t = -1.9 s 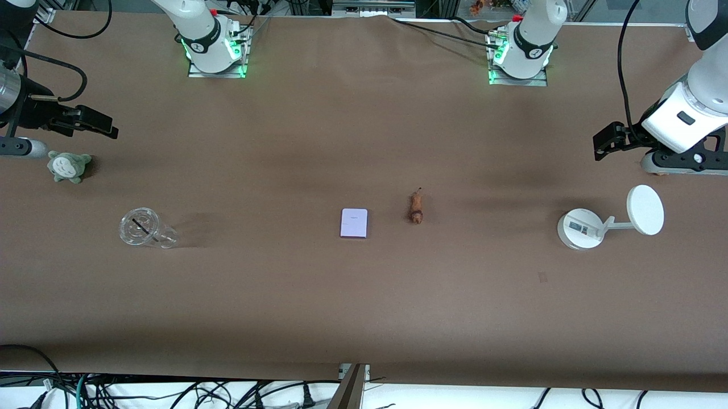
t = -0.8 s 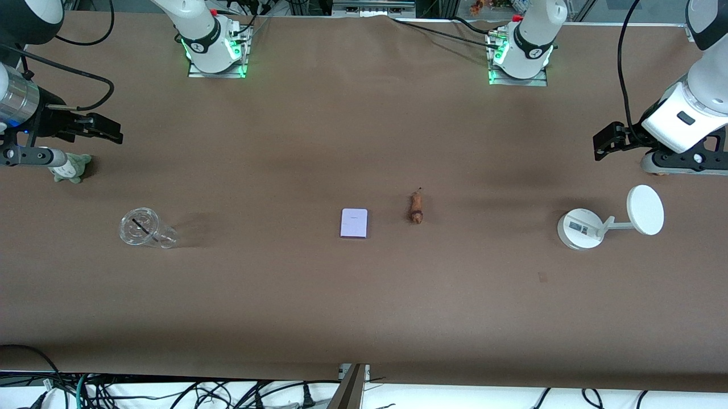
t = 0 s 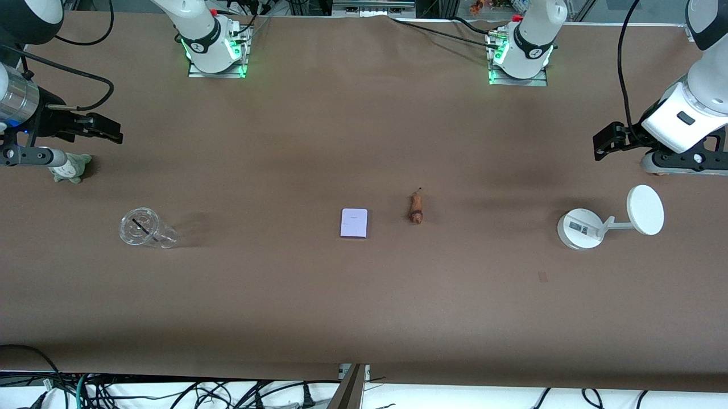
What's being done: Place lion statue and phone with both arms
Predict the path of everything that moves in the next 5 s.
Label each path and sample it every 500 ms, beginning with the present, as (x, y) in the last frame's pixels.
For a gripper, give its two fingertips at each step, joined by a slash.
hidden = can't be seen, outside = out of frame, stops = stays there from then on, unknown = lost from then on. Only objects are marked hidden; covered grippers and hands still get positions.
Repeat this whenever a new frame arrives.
small brown lion statue: (416, 207) (416, 207) (416, 207) (416, 207) (416, 207) (416, 207) hidden hidden hidden hidden (532, 233)
robot's left gripper: (598, 156)/(645, 158) (585, 156)/(631, 159) (572, 159)/(615, 163) (511, 187)/(549, 192) (434, 201)/(466, 205) (410, 207)/(439, 212) (412, 209)/(426, 212) (473, 223)/(485, 224) (533, 233)/(546, 233) (527, 234)/(540, 235) (534, 233)/(569, 235)
robot's right gripper: (76, 138)/(119, 140) (109, 143)/(152, 141) (184, 170)/(223, 171) (242, 190)/(279, 193) (249, 209)/(284, 213) (190, 205)/(228, 208) (149, 166)/(191, 170) (138, 160)/(180, 165) (144, 159)/(186, 164) (212, 179)/(250, 185) (263, 205)/(298, 210)

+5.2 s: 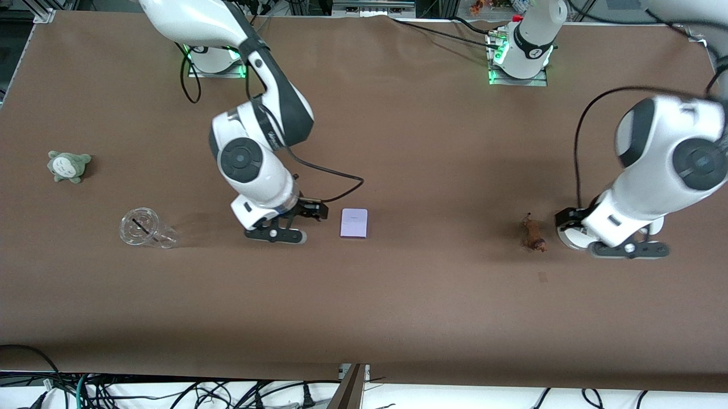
lavender folded phone: (354, 223) (354, 223) (354, 223) (354, 223) (354, 223) (354, 223) (342, 220) (260, 203) (169, 185) (150, 195) (178, 220)
robot's left gripper: (561, 226)/(601, 227) (606, 189)/(656, 188) (608, 185)/(655, 186) (602, 163)/(649, 165) (601, 160)/(647, 162) (602, 167)/(649, 169) stops
robot's right gripper: (283, 214)/(317, 218) (311, 223)/(342, 225) (333, 224)/(363, 224) (343, 226)/(372, 224) (341, 227)/(370, 226) (340, 229)/(368, 227) (330, 229)/(357, 229) (242, 207)/(276, 206) (137, 180)/(176, 180) (133, 207)/(166, 207) (165, 227)/(196, 227)

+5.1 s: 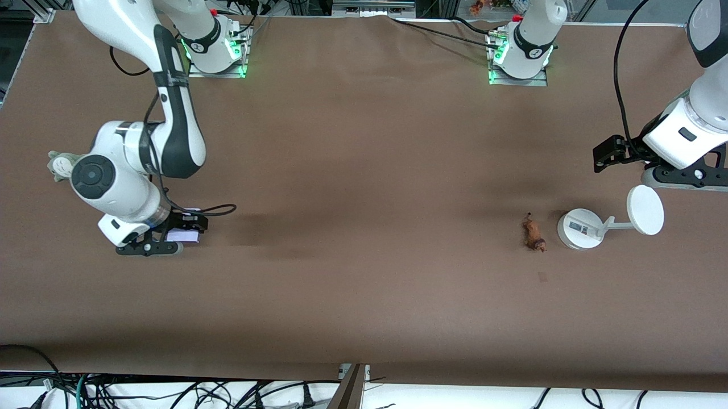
lavender folded phone: (184, 225) (198, 237) (209, 243) stops
robot's right gripper: (170, 231)/(200, 230) (185, 243)/(214, 241) (196, 251)/(223, 248) (200, 253)/(226, 251) (195, 254)/(221, 251) (190, 254)/(218, 251) (194, 247)/(223, 243) (166, 220)/(199, 218) (102, 182)/(144, 180) (86, 172)/(130, 171) (89, 171)/(133, 170)

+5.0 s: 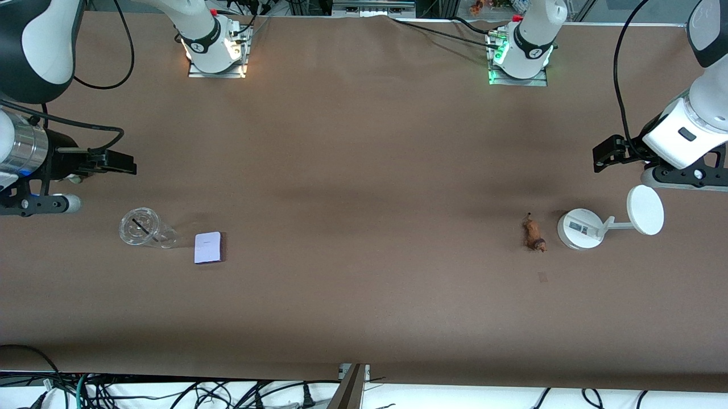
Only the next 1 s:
robot's right gripper: (89, 171)/(133, 169) (72, 150)/(118, 146) (55, 136)/(101, 133)

